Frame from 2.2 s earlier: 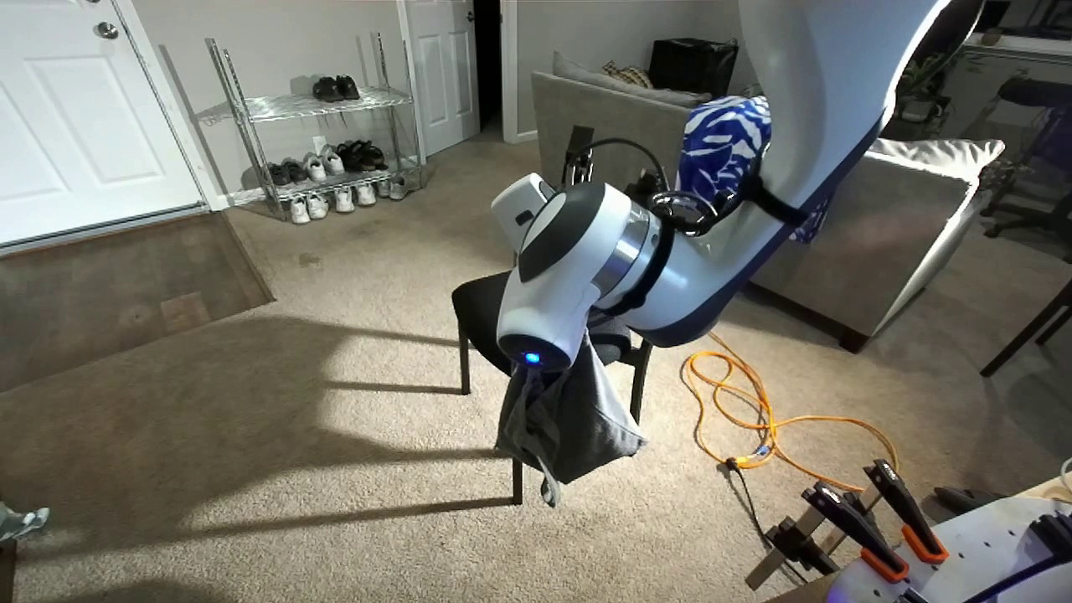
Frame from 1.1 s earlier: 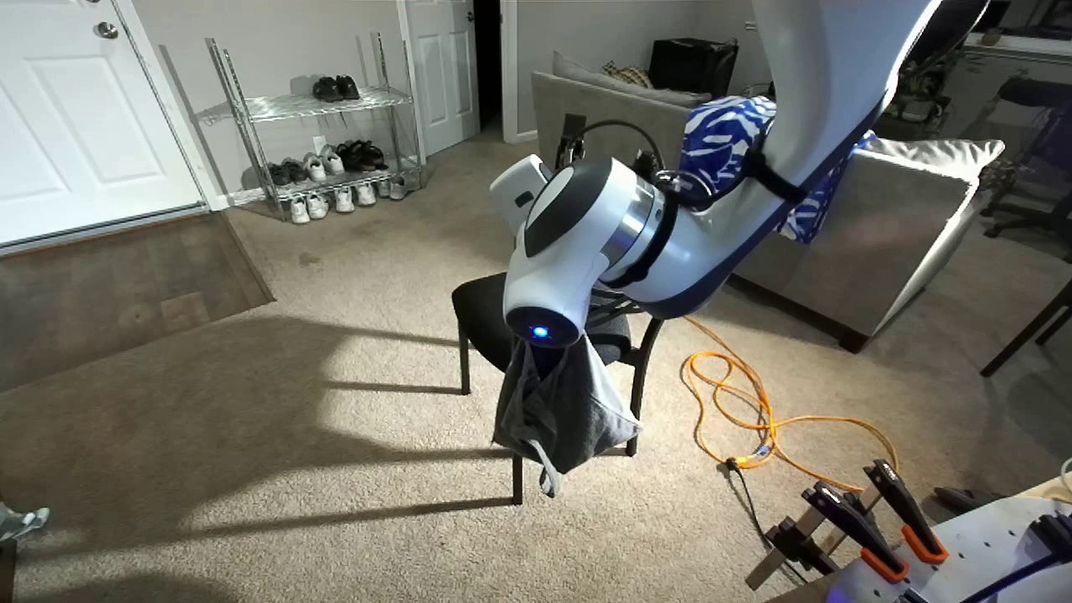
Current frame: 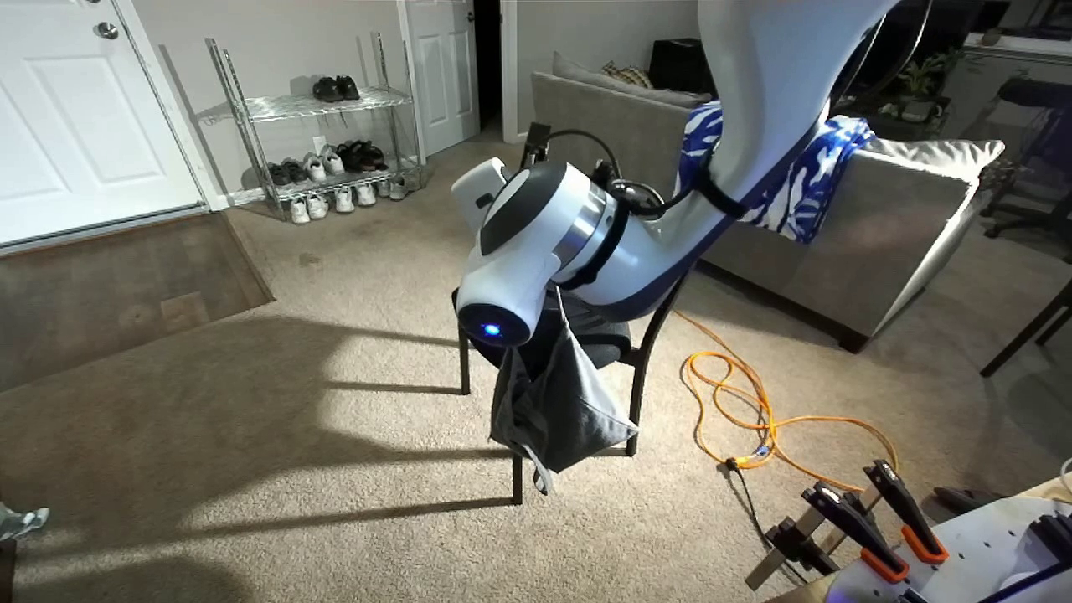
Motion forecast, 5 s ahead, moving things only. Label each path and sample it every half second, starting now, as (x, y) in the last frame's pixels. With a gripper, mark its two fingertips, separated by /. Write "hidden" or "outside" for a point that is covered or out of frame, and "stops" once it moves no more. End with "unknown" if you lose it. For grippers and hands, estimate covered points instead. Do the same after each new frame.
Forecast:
gray tote bag: (558, 399) (504, 399) (512, 397) (523, 394) (529, 385) (525, 392) (544, 400) (549, 396) (520, 382) stops
gripper: (540, 132)/(530, 185) (517, 123)/(505, 178) (525, 120)/(513, 174) (552, 120)/(537, 173) (583, 135)/(567, 187) (595, 166)/(573, 216) (580, 161)/(555, 210) (570, 154)/(545, 202) (568, 136)/(541, 185) (591, 142)/(563, 189) (613, 175)/(577, 213)

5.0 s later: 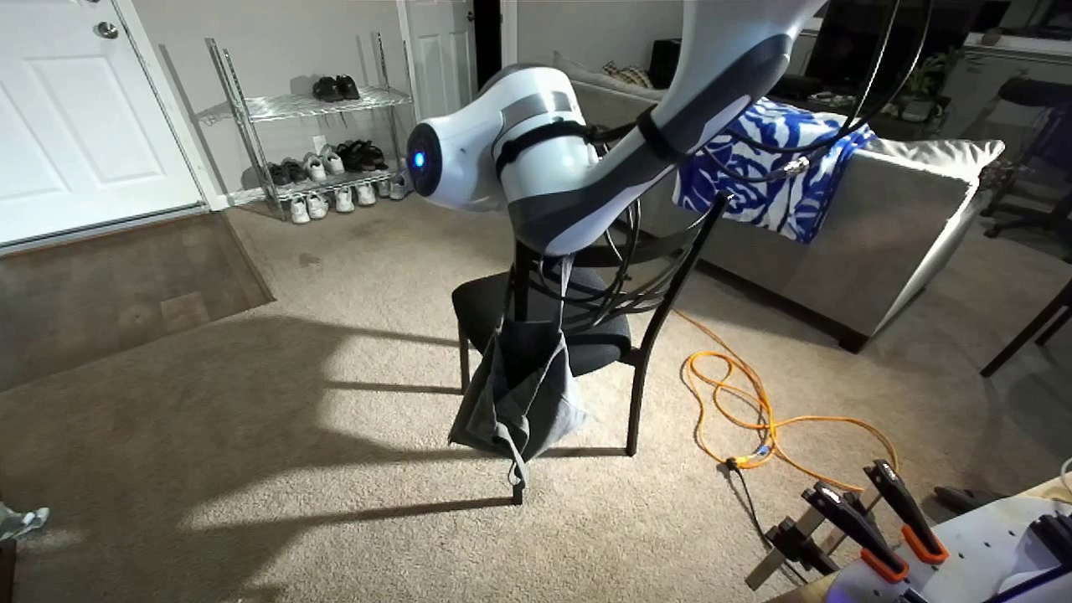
gray tote bag: (519, 387) (518, 387) (516, 387) (518, 386) (526, 384) (524, 385) (516, 385) (522, 387) (531, 387) (532, 390) (546, 390)
gripper: (613, 175)/(577, 213) (629, 198)/(587, 227) (645, 213)/(600, 235) (639, 208)/(593, 223) (628, 194)/(581, 201) (622, 219)/(576, 219) (630, 239)/(586, 236) (620, 223)/(576, 219) (614, 220)/(569, 215) (612, 224)/(567, 219) (580, 222)/(537, 209)

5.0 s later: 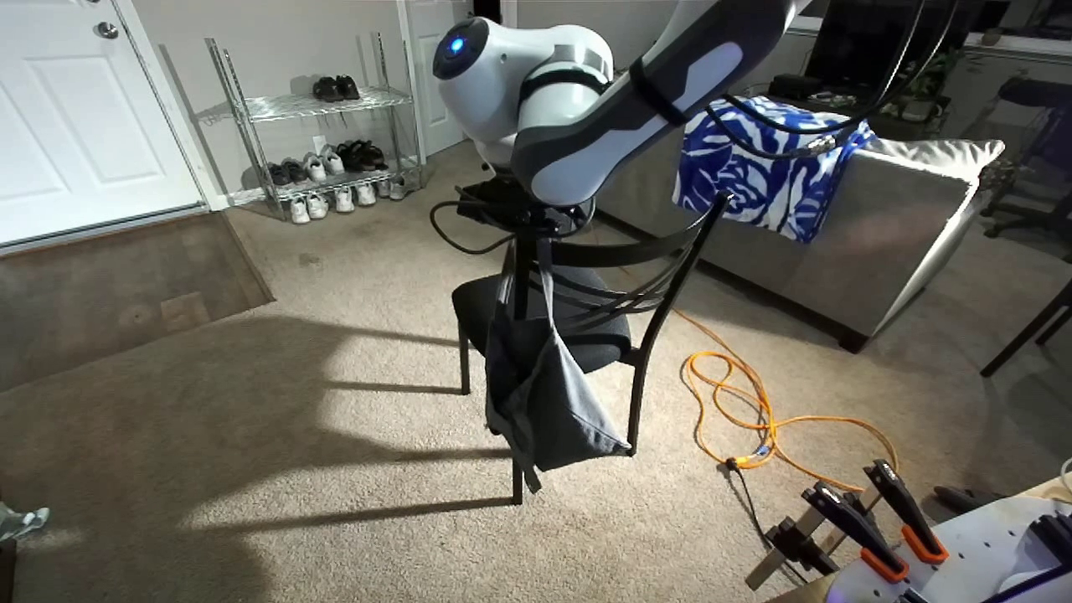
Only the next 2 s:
gripper: (580, 222)/(537, 209) (581, 236)/(538, 222) (553, 225)/(510, 205) (551, 214)/(507, 194) (589, 203)/(545, 190)

